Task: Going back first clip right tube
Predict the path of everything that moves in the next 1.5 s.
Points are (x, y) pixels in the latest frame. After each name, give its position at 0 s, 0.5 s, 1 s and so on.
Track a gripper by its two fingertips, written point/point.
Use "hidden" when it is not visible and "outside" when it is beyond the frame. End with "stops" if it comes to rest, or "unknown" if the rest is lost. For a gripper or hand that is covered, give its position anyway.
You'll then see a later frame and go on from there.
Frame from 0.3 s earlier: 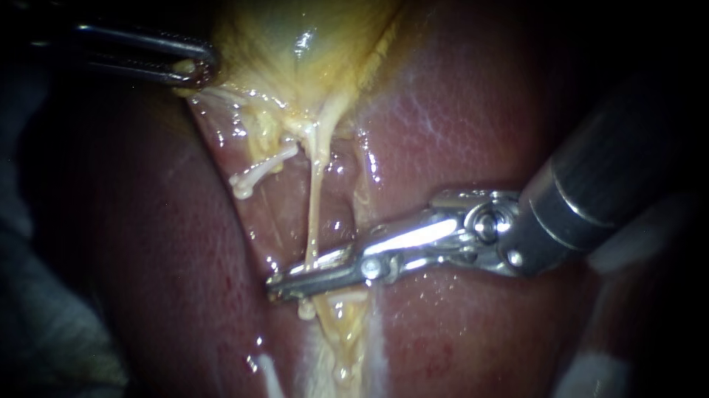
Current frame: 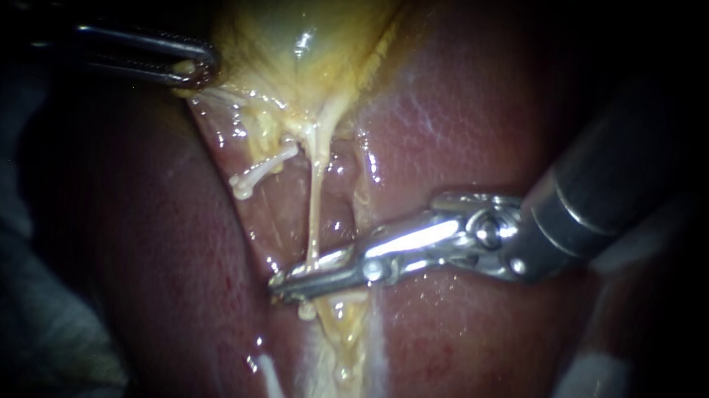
white surgical clip: (310, 276) (329, 255) stops
thin pale tissue tube: (316, 229) (332, 226) stops
right gripper: (273, 282)/(273, 298) (302, 217)/(295, 263) (370, 192)/(369, 254) (411, 178)/(414, 249)

